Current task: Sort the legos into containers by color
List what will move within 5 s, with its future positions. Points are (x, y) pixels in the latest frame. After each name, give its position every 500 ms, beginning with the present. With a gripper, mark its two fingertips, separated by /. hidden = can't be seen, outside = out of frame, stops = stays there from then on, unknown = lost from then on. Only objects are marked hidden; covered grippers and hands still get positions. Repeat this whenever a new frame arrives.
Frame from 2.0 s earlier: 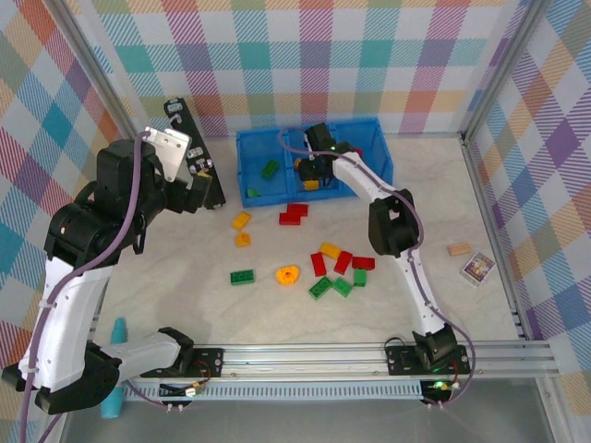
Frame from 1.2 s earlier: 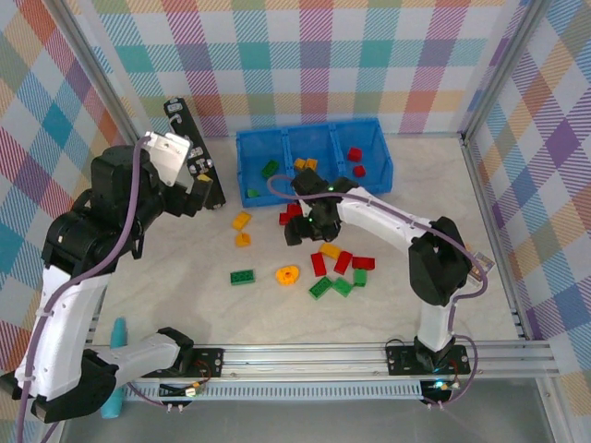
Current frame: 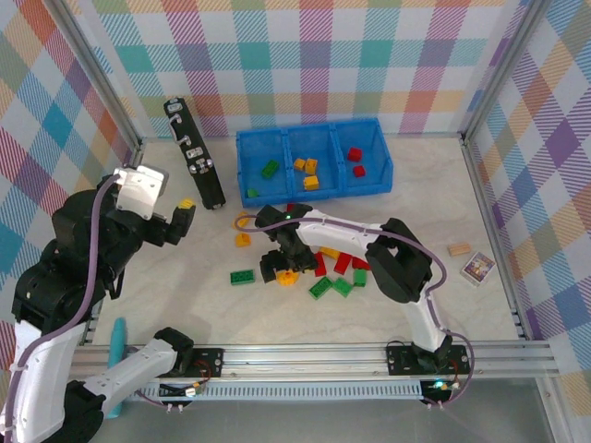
round yellow lego: (287, 275) (287, 275) hidden hidden hidden hidden (309, 174) stops
long green lego brick: (242, 277) (242, 277) (242, 277) (242, 277) (242, 277) (242, 277) (242, 277) (242, 277) (244, 280) (248, 286) (249, 287)
robot's left gripper: (138, 178)/(186, 198) (140, 179)/(188, 199) (148, 176)/(194, 196) (150, 172)/(196, 192) (158, 167)/(203, 187) (184, 195)/(224, 202) (209, 251)/(243, 244) (228, 268)/(260, 264) (232, 277)/(263, 274) (239, 278)/(264, 275) (237, 287)/(265, 282)
robot's right gripper: (273, 279)/(303, 271) (277, 281)/(302, 273) (295, 262)/(314, 257) (314, 171)/(333, 167) (307, 155)/(325, 151) (305, 157)/(323, 154) (297, 156)/(324, 150) (300, 129)/(330, 118) (322, 145)/(354, 125) (334, 176)/(364, 156) (335, 176)/(365, 155)

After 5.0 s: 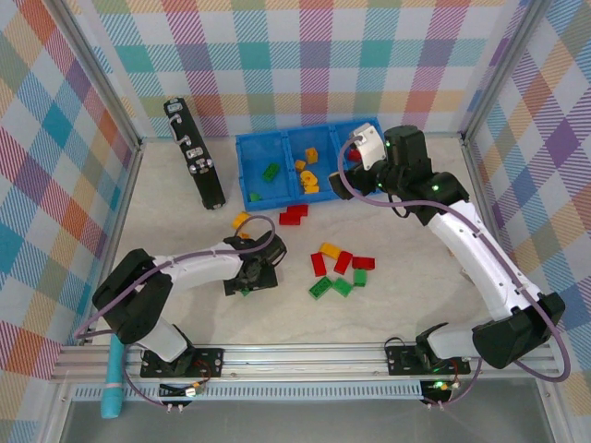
long green lego brick: (249, 287) (250, 287) hidden hidden hidden (268, 188) stops
robot's left gripper: (237, 287)/(265, 281) (243, 289)/(265, 284) (249, 265)/(270, 261) (249, 180)/(269, 175) (253, 180)/(275, 174) (244, 164)/(268, 159) (215, 198)/(243, 201) (225, 206)/(248, 217) (232, 209)/(251, 219) (235, 215)/(251, 222) (238, 220)/(250, 224)
robot's right gripper: (335, 176)/(365, 155) (336, 178)/(367, 158) (337, 180)/(368, 160) (346, 193)/(377, 174) (351, 198)/(383, 181) (344, 197)/(375, 180) (336, 194)/(365, 178) (333, 192)/(362, 176) (334, 192)/(363, 177) (336, 175)/(364, 160) (341, 164)/(369, 149)

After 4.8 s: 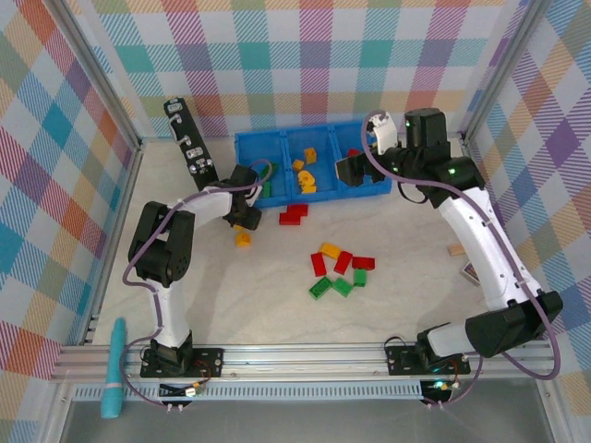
long yellow lego brick: (242, 222) hidden (241, 213) hidden hidden (312, 167) stops
small yellow lego brick: (243, 240) (241, 242) (238, 252) (236, 258) (236, 258) (236, 258) (236, 258) (236, 258) (236, 258) hidden (237, 260)
robot's left gripper: (237, 217)/(251, 222) (236, 226)/(246, 229) (223, 242)/(232, 244) (271, 166)/(281, 170) (303, 152)/(313, 155) (296, 149)/(311, 155) (218, 215)/(240, 215) (223, 253)/(246, 245) (230, 259)/(251, 249) (234, 260)/(250, 252) (239, 255)/(249, 250)
robot's right gripper: (339, 165)/(367, 150) (345, 161)/(375, 146) (348, 160)/(378, 144) (352, 163)/(383, 147) (354, 168)/(385, 151) (354, 167)/(386, 150) (351, 171)/(382, 156) (347, 172)/(376, 159) (349, 171)/(379, 158) stops

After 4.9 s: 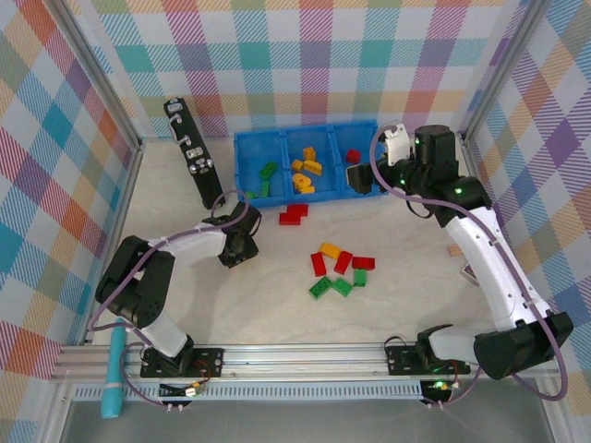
small yellow lego brick: (237, 260) hidden hidden hidden (324, 179) stops
robot's left gripper: (237, 258)/(247, 253) (262, 192)/(271, 187) (307, 164)/(315, 159) (305, 162)/(320, 155) (276, 169)/(298, 170) (270, 215)/(295, 220) (275, 221)/(303, 227) (279, 216)/(304, 221) (278, 218)/(296, 220) (284, 208)/(302, 210) (321, 156)/(340, 156)

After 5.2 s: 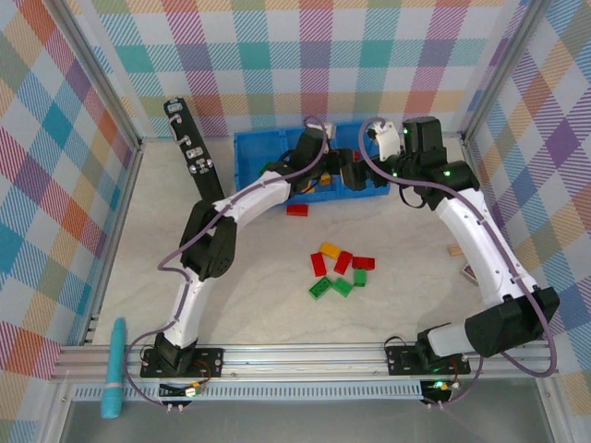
red lego brick: hidden (349, 139) (359, 150) (366, 169) (366, 169) (366, 169) (366, 169) (366, 169) (366, 169) (366, 169) hidden
robot's left gripper: (331, 155)/(348, 154) (349, 140)/(365, 140) (349, 142)/(372, 141) (318, 155)/(344, 159) (272, 200)/(303, 202) (279, 218)/(308, 220) (286, 210)/(315, 211) (285, 209)/(309, 211) (288, 209)/(306, 210) (295, 228)/(313, 229) (325, 190)/(344, 192)
robot's right gripper: (346, 171)/(375, 159) (346, 177)/(375, 166) (350, 180)/(380, 168) (352, 184)/(382, 172) (348, 183)/(377, 172) (349, 180)/(379, 168) stops

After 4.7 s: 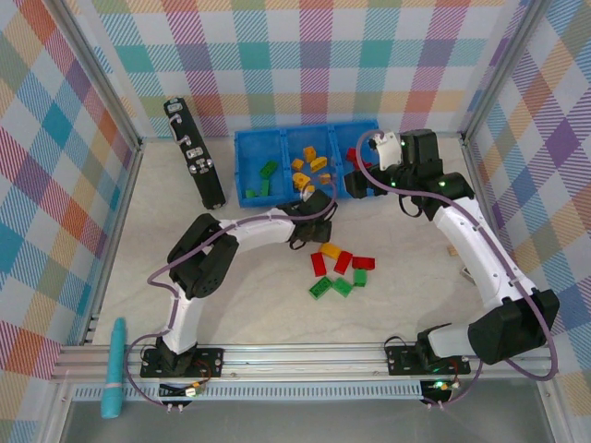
red lego brick: hidden hidden hidden (363, 164) (366, 180) (367, 183) (367, 183) hidden hidden (367, 183) (367, 182)
small green lego brick: (359, 278) (359, 278) (359, 278) (359, 278) (359, 278) (359, 278) (359, 279) (340, 217) (317, 140) (253, 144) hidden
robot's left gripper: (303, 228)/(321, 230) (336, 166)/(356, 167) (347, 153)/(366, 153) (339, 146)/(366, 147) (275, 100)/(306, 106) (183, 144)/(217, 156) (181, 182)/(213, 199) (175, 175)/(210, 195) (168, 176)/(204, 196) (159, 176)/(197, 196) (159, 176)/(197, 196)
robot's right gripper: (349, 178)/(380, 167) (352, 179)/(383, 168) (352, 178)/(383, 167) (356, 185)/(387, 174) (359, 243)/(389, 249) (355, 268)/(382, 278) (348, 277)/(369, 281) (356, 262)/(366, 263) (309, 147)/(319, 145) (248, 150)/(256, 144) (245, 175)/(257, 163)

